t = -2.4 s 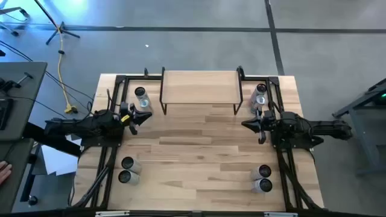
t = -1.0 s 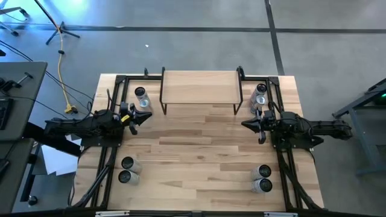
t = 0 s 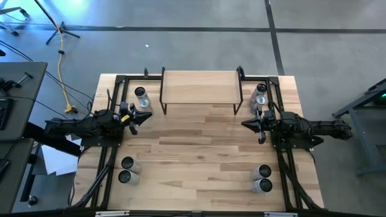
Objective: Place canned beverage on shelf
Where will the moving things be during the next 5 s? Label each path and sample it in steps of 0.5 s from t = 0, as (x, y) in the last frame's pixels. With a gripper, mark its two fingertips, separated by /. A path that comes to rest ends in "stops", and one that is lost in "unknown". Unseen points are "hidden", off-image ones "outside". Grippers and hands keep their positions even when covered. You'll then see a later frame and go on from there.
robot's left gripper: (152, 114)/(152, 114) (151, 110)/(151, 111) (146, 99)/(145, 101) (150, 103)/(147, 117) (152, 106)/(148, 121) (143, 128)/(136, 146) (125, 135)/(129, 149) (112, 153)/(124, 164) (116, 157)/(131, 166) (119, 156)/(135, 164) (121, 159)/(136, 166)

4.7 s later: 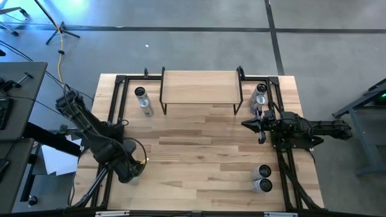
silver can with black lid: (131, 165) (131, 165) (131, 165) (133, 163) (140, 149) (156, 135) (175, 123) (192, 112) (185, 108) (179, 104) (177, 98)
robot's left gripper: (121, 161)/(136, 168) (120, 159)/(135, 168) (123, 159)/(135, 166) (126, 160)/(133, 164) (129, 142)/(136, 146) (150, 118)/(152, 125) (171, 109)/(171, 118) (184, 108)/(185, 115) (186, 102)/(186, 109) (171, 98)/(171, 106) (168, 98)/(168, 107)
robot's right gripper: (241, 123)/(241, 123) (241, 123)/(241, 123) (241, 123)/(241, 123) (241, 123)/(241, 123) (241, 123)/(241, 123) (241, 123)/(241, 123) (241, 123)/(241, 123) (246, 113)/(246, 113) (255, 101)/(255, 101) (221, 103)/(221, 101) (212, 114)/(213, 101)

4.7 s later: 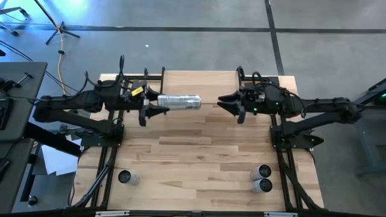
silver can with black lid: (177, 102) (177, 96) (177, 89) (177, 88) (178, 87) (178, 87) (175, 87) stops
robot's left gripper: (167, 97)/(168, 105) (170, 99)/(170, 107) (169, 83)/(173, 90) (170, 75)/(176, 82) (170, 78)/(175, 84) (170, 78)/(176, 85) (170, 78)/(176, 85) (169, 77)/(176, 85) (171, 71)/(178, 80) (168, 66)/(175, 76) (176, 76)/(181, 90)
robot's right gripper: (217, 103)/(218, 98) (211, 116)/(211, 102) (215, 109)/(217, 95) (216, 111)/(219, 98) (217, 111)/(220, 99) (217, 111)/(221, 99) (213, 112)/(218, 100) (212, 112)/(216, 100) (212, 112)/(216, 100) (210, 110)/(213, 98) (209, 112)/(213, 98)

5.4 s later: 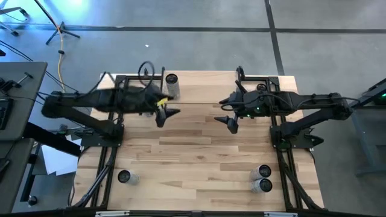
silver can with black lid: (173, 87) (173, 87) (173, 87) (173, 87) (173, 87) (173, 87) (172, 84) (172, 81) stops
robot's left gripper: (174, 100)/(179, 111) (175, 115)/(178, 124) (180, 115)/(180, 116) (178, 103)/(178, 103) (178, 98)/(178, 98) (176, 96)/(176, 96) (175, 93)/(175, 93) (175, 89)/(175, 89) (180, 83)/(180, 83) (164, 86)/(164, 86) (165, 73)/(165, 73)
robot's right gripper: (215, 118)/(220, 104) (223, 119)/(227, 109) (226, 111)/(227, 110) (228, 105)/(228, 105) stops

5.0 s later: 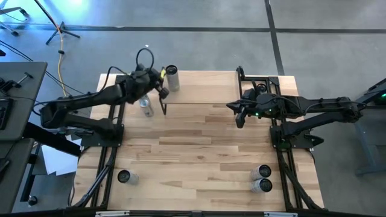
silver can with black lid: (173, 78) (175, 78) (177, 79) (179, 80) (181, 81) (181, 81) (182, 81) (182, 81) (182, 80) (180, 78) (176, 75)
robot's left gripper: (165, 73)/(165, 73) (168, 71)/(168, 71) (171, 72)/(171, 72) (173, 76)/(173, 76) (172, 76)/(172, 76) (172, 74)/(172, 74) (174, 74)/(174, 74) (173, 76)/(173, 76) (172, 78)/(172, 78) (160, 78)/(160, 78) (158, 78)/(158, 78)
robot's right gripper: (227, 105)/(227, 105) (220, 103)/(220, 103) (194, 97)/(194, 97) (184, 92)/(184, 92) (186, 88)/(186, 88) (185, 87)/(185, 87) (185, 85)/(185, 85) (186, 84)/(186, 84) (187, 82)/(187, 82) (185, 80)/(185, 80) (178, 76)/(178, 76)

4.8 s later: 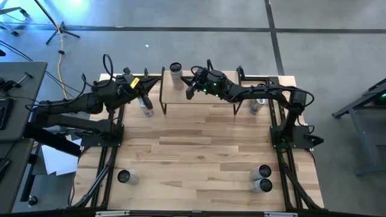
silver can with black lid: (177, 76) (174, 75) (174, 75) (174, 75) (173, 75) (171, 74) stops
robot's right gripper: (181, 77)/(181, 77) (180, 79)/(180, 79) (182, 78)/(182, 78) (182, 77)/(182, 77) (180, 79)/(180, 79) (179, 77)/(179, 77) (179, 73)/(179, 73) (180, 82)/(180, 82) (177, 74)/(177, 74) (177, 77)/(177, 77) (192, 80)/(192, 80)

